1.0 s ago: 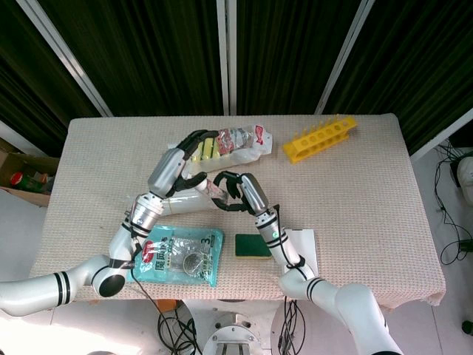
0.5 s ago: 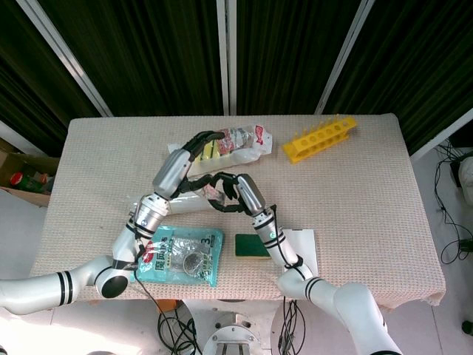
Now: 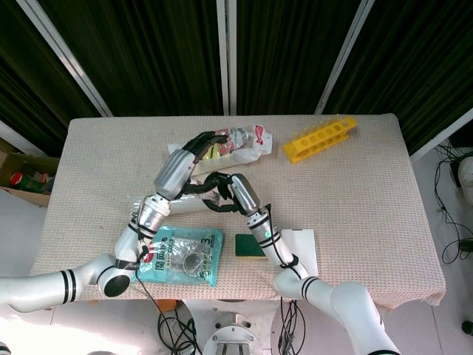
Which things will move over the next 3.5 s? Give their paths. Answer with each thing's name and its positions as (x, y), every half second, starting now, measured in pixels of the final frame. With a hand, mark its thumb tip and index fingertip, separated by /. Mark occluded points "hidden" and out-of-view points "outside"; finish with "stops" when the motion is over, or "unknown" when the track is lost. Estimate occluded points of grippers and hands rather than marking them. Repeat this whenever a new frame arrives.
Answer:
small pink and white toothpaste tube: (211, 196) (210, 196) (210, 197) (210, 198) (211, 198) (231, 193) (258, 194) (257, 211)
left robot hand: (218, 183)/(228, 138) (224, 191)/(231, 144) (228, 200)/(234, 156) (231, 205)/(236, 164) (231, 205)/(235, 165) (193, 187)/(193, 146) (129, 185)/(120, 147) (103, 221)/(83, 186)
right robot hand: (203, 200)/(205, 186) (202, 200)/(205, 186) (203, 202)/(205, 188) (204, 203)/(206, 188) (206, 204)/(209, 190) (228, 200)/(230, 186) (283, 202)/(289, 180) (349, 223)/(365, 182)

